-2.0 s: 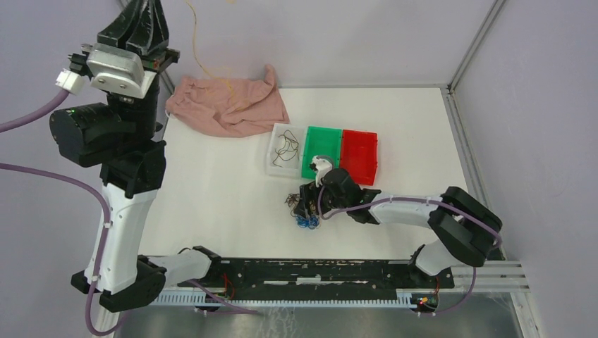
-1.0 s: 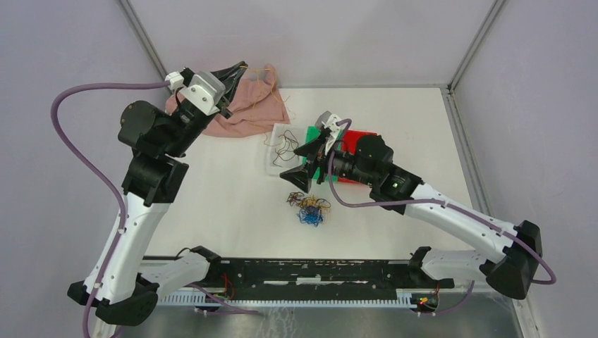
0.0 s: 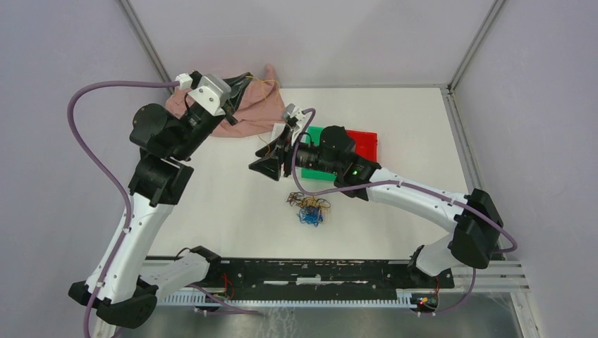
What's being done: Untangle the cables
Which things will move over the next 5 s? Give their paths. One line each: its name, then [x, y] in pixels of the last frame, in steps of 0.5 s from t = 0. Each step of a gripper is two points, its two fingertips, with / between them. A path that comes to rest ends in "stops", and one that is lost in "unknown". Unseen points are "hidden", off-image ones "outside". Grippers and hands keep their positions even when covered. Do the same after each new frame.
yellow cable: [269, 112] [284, 158] [324, 142] [371, 126] [368, 135] [363, 138] [359, 157] stops
robot's left gripper: [252, 74]/[252, 74] [249, 77]/[249, 77] [291, 143]/[295, 151] [285, 151]/[292, 176] [281, 143]/[290, 172] stops
robot's right gripper: [250, 165]/[255, 154] [266, 156]/[266, 156] [312, 122]/[312, 122] [356, 116]/[356, 116] [355, 124]/[355, 124] [352, 123]/[352, 123] [348, 146]/[348, 146] [352, 155]/[353, 155] [349, 150]/[358, 151] [357, 132]/[366, 133] [366, 138]/[369, 138]

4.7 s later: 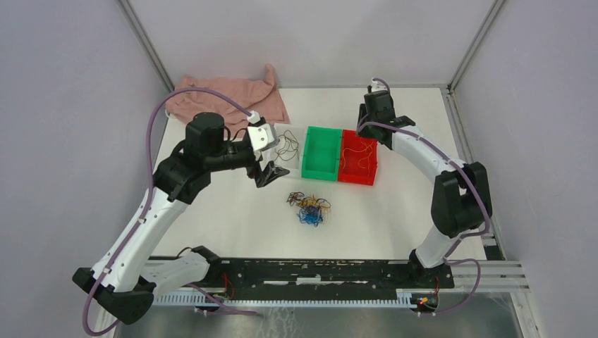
long dark brown cable: [301, 200] [301, 200] [301, 200] [301, 200] [299, 201] [295, 203] [288, 201] [279, 201] [274, 199] [274, 195] [275, 192]
blue cable: [310, 216] [310, 216] [310, 216] [310, 216] [311, 216] [313, 217] [308, 209] [300, 209] [292, 211] [290, 209] [294, 205]
yellow cable: [313, 204] [313, 204] [313, 204] [313, 204] [311, 204] [306, 205] [299, 200] [293, 201] [285, 202] [282, 199] [284, 197]
dark brown cable: [317, 206] [317, 206] [317, 206] [317, 206] [315, 207] [309, 209] [302, 207] [295, 208] [286, 210] stops
robot's left gripper: [280, 142]/[290, 171] [280, 141]/[289, 170] [279, 141]/[289, 170] [277, 139]/[288, 167] [274, 144]/[285, 170] [271, 158]/[279, 186] [271, 185]/[276, 209] [278, 176]/[282, 195] [281, 180]/[283, 192] [282, 182]/[282, 182] [284, 173]/[284, 173]
robot's right gripper: [361, 130]/[368, 131] [362, 145]/[365, 145] [355, 148]/[360, 147] [353, 130]/[363, 130] [314, 189]/[319, 186] [308, 198]/[308, 198] [300, 189]/[300, 189] [290, 185]/[290, 185] [281, 187]/[281, 187] [279, 188]/[284, 185] [278, 184]/[280, 179]

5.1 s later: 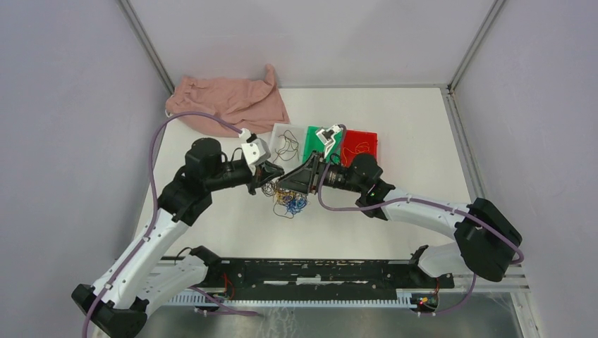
long dark brown cable: [276, 191] [275, 185] [270, 182] [268, 181] [269, 184] [272, 188] [271, 190] [263, 184] stops
blue cable: [295, 204] [288, 206] [281, 207] [283, 202] [289, 202] [292, 208] [290, 211] [274, 200] [271, 198] [268, 205] [271, 209]
yellow cable: [285, 196] [283, 197] [277, 195] [279, 191] [284, 192] [288, 197] [288, 200] [274, 191] [268, 189] [266, 194] [270, 198]
dark brown cable: [285, 204] [279, 203] [277, 200] [280, 196] [285, 196] [287, 202] [287, 204] [274, 196] [267, 194] [265, 199] [268, 203]
robot's left gripper: [284, 171]/[284, 171] [284, 163]/[284, 163] [284, 155]/[284, 155] [283, 161]/[283, 161] [283, 164]/[283, 164] [285, 171]/[285, 171] [287, 170]/[287, 170] [282, 163]/[282, 163] [278, 161]/[278, 161] [278, 166]/[278, 166] [279, 172]/[279, 172]
robot's right gripper: [277, 183]/[279, 180] [278, 186]/[279, 184] [279, 193]/[283, 190] [297, 185]/[305, 176] [289, 180]/[298, 170] [291, 177]/[300, 167] [273, 178]/[282, 171] [261, 173]/[273, 168] [257, 169]/[269, 165] [257, 174]/[268, 169] [259, 178]/[269, 172]

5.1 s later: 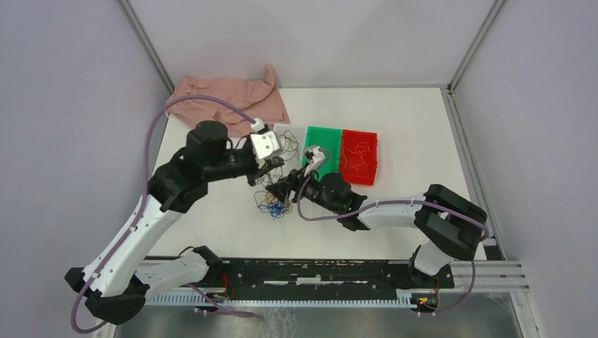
long dark brown cable: [267, 184] [281, 179] [286, 164] [282, 148] [266, 107] [249, 49] [245, 90] [276, 129] [289, 146] [302, 140] [307, 138]
blue cable: [274, 209] [293, 233] [294, 234] [292, 233] [286, 230] [280, 224] stops
yellow cable: [273, 200] [294, 220] [295, 221] [291, 218] [283, 211] [288, 208] [289, 203] stops
dark brown cable: [271, 204] [293, 225] [293, 226] [290, 224] [285, 222] [294, 224] stops
robot's left gripper: [284, 162]/[284, 162] [283, 141]/[283, 141] [287, 120]/[287, 120] [281, 87]/[281, 87] [247, 26]/[247, 26] outside outside [279, 78]/[279, 78] [290, 101]/[290, 101] [307, 107]/[307, 107] [309, 100]/[309, 100]
robot's right gripper: [267, 187]/[278, 181] [295, 193]/[307, 186] [281, 195]/[291, 185] [271, 194]/[281, 187] [279, 205]/[288, 199] [298, 213]/[308, 208] [301, 202]/[315, 194] [291, 170]/[305, 153] [287, 159]/[297, 146] [306, 142]/[312, 138] [318, 137]/[325, 135]

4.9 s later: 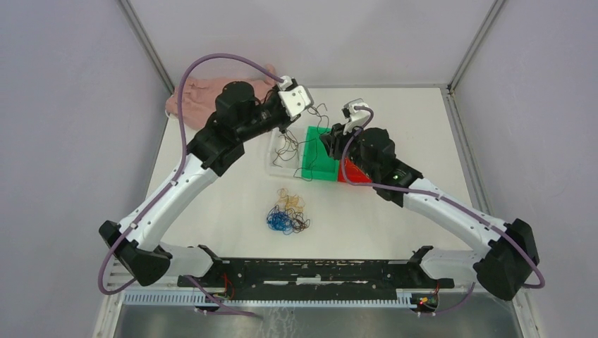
long dark brown cable: [307, 138] [301, 135] [295, 131] [288, 139] [287, 148] [287, 153] [287, 153] [287, 150] stops
robot's left gripper: [310, 102]/[310, 102] [296, 84]/[296, 84] [288, 91]/[288, 91] [285, 108]/[285, 108] [288, 127]/[288, 127] [293, 138]/[293, 138] [282, 112]/[292, 129] [276, 131]/[285, 152] [264, 174]/[270, 196] [266, 171]/[271, 193] [272, 165]/[277, 189]
robot's right gripper: [320, 136]/[327, 133] [304, 132]/[310, 130] [302, 137]/[316, 133] [317, 153]/[332, 151] [324, 154]/[340, 152] [331, 154]/[347, 153] [332, 154]/[347, 154] [320, 165]/[334, 162] [294, 202]/[304, 195] [295, 195]/[295, 195] [286, 186]/[286, 186]

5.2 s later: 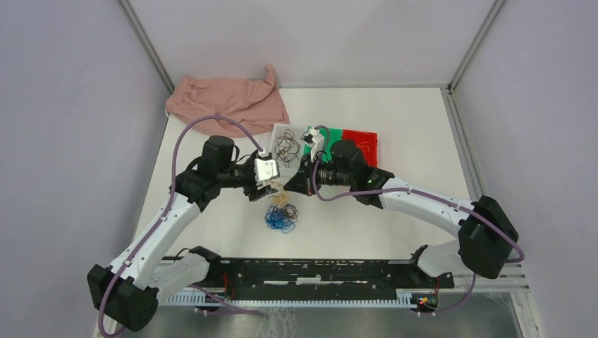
yellow cable: [281, 199] [279, 199] [283, 196] [286, 195] [289, 194] [291, 193] [293, 190] [298, 192] [299, 192] [300, 183] [316, 174]
dark brown cable: [289, 214] [285, 215] [288, 212] [290, 208] [290, 205] [290, 202] [294, 202] [299, 202] [301, 201] [298, 192] [313, 190]
robot's left gripper: [275, 168]/[278, 190] [279, 182]/[279, 182] [281, 173]/[281, 173] [285, 172]/[285, 172] [291, 175]/[291, 175] [296, 164]/[296, 164] [296, 151]/[296, 151] [295, 141]/[295, 141] [291, 151]/[291, 151] stops
robot's right gripper: [285, 186]/[285, 186] [280, 184]/[281, 184] [282, 182]/[287, 176] [286, 173]/[294, 167] [281, 165]/[290, 158] [275, 177]/[282, 173] [283, 174]/[290, 170] [291, 171]/[300, 167] [291, 175]/[301, 168] [291, 169]/[303, 164] [309, 169]/[317, 166]

